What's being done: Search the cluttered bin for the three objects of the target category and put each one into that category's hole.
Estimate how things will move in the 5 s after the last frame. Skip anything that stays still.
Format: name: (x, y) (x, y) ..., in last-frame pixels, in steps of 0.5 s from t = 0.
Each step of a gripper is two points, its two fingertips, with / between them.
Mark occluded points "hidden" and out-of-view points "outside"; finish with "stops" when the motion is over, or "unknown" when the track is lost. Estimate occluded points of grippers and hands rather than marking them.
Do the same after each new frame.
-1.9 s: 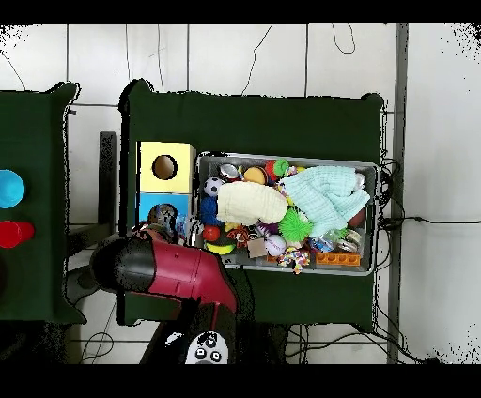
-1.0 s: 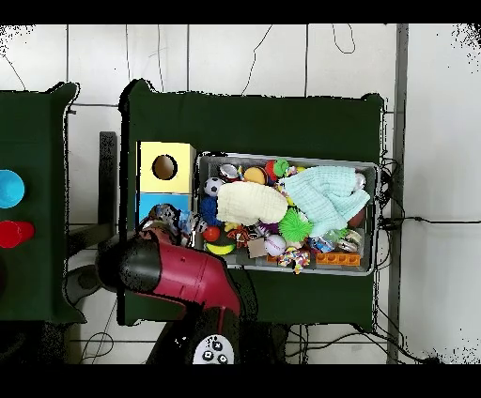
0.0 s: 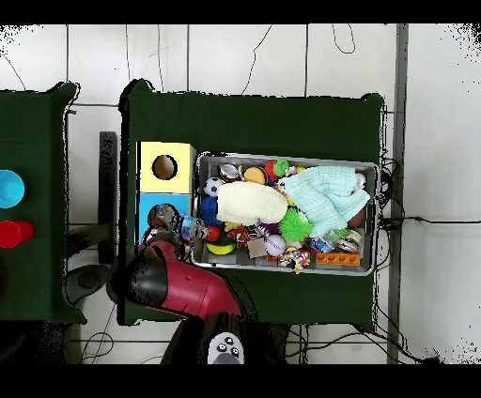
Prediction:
crushed clear plastic bottle: (188, 228) (177, 235) (168, 239) (159, 239) (156, 235) (159, 229) (164, 224) (166, 223) (168, 222) (167, 219) (166, 218)
gripper: (177, 228)/(178, 229) (168, 236)/(168, 236) (158, 238)/(159, 239) (146, 240)/(147, 241) (145, 236)/(145, 236) (147, 229)/(148, 229) (155, 224)/(156, 224) (158, 223)/(158, 223) (157, 222)/(159, 224) (151, 219)/(165, 227) (151, 221)/(165, 228)

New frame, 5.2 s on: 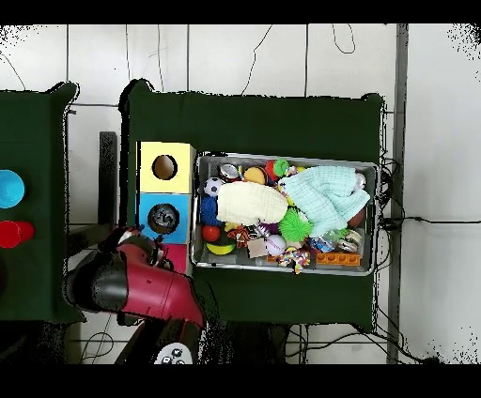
gripper: (149, 226)/(163, 234) (141, 240)/(156, 248) (149, 231)/(164, 240) (194, 217)/(208, 228) (246, 212)/(258, 225) (273, 214)/(285, 226) (278, 212)/(291, 222) (276, 216)/(289, 225) (278, 221)/(291, 229) (284, 218)/(298, 225) (297, 213)/(310, 219)

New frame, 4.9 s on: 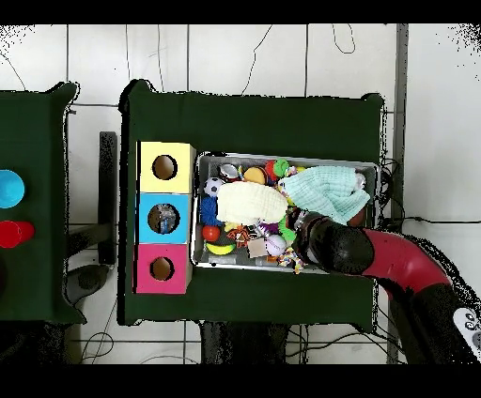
green spiky ball: (295, 225) (295, 225) (295, 225) (293, 225) (291, 223) (290, 221) (288, 216) (286, 210) (290, 212) stops
mint green cloth: (325, 198) (325, 198) (325, 198) (325, 198) (325, 196) (325, 195) (325, 193) stops
gripper: (298, 213)/(311, 219) (314, 216)/(327, 222) (316, 231)/(328, 236) (304, 233)/(316, 237) (303, 228)/(316, 231) (304, 226)/(317, 229) (303, 215)/(316, 218) (305, 200)/(319, 203) (310, 203)/(324, 206) (317, 209)/(331, 211) (320, 211)/(334, 213)

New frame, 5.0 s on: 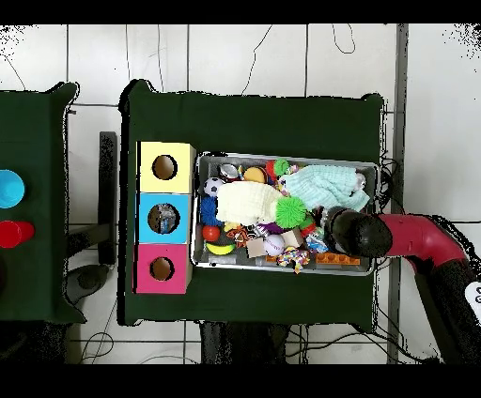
crushed bottle with blue label: (320, 242) (320, 242) (318, 243) (318, 244) (318, 245) (317, 247) hidden hidden hidden (310, 252) (310, 252)
multicolored crumpled wrapper: (294, 259) (294, 259) (294, 259) (294, 259) (294, 259) (290, 260) (279, 263) stops
gripper: (320, 211)/(334, 213) (311, 221)/(325, 223) (310, 222)/(324, 224) (314, 223)/(328, 226) (316, 225)/(330, 227) (301, 251)/(314, 252) (289, 253)/(302, 252) (290, 253)/(302, 252) (293, 253)/(306, 251) (302, 249)/(316, 248) (314, 245)/(328, 244)

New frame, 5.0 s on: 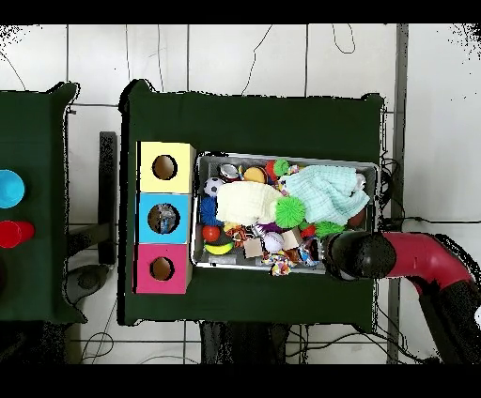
gripper: (314, 245)/(328, 244) (320, 247)/(334, 246) (317, 243)/(331, 242) (309, 244)/(323, 244) (298, 241)/(312, 241) (304, 241)/(317, 241) (308, 243)/(321, 243) (312, 245)/(326, 245) (315, 243)/(329, 244) (312, 238)/(325, 239) (308, 235)/(321, 236)

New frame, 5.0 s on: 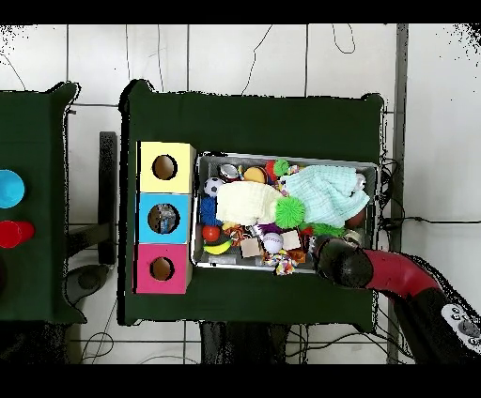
gripper: (311, 236)/(320, 237) (313, 236)/(321, 237) (315, 238)/(323, 239) (320, 248)/(326, 249) (327, 243)/(333, 245) (320, 231)/(326, 233) (291, 218)/(297, 219) (270, 213)/(276, 214) (261, 215)/(268, 216) (253, 220)/(259, 221) (238, 227)/(244, 228)

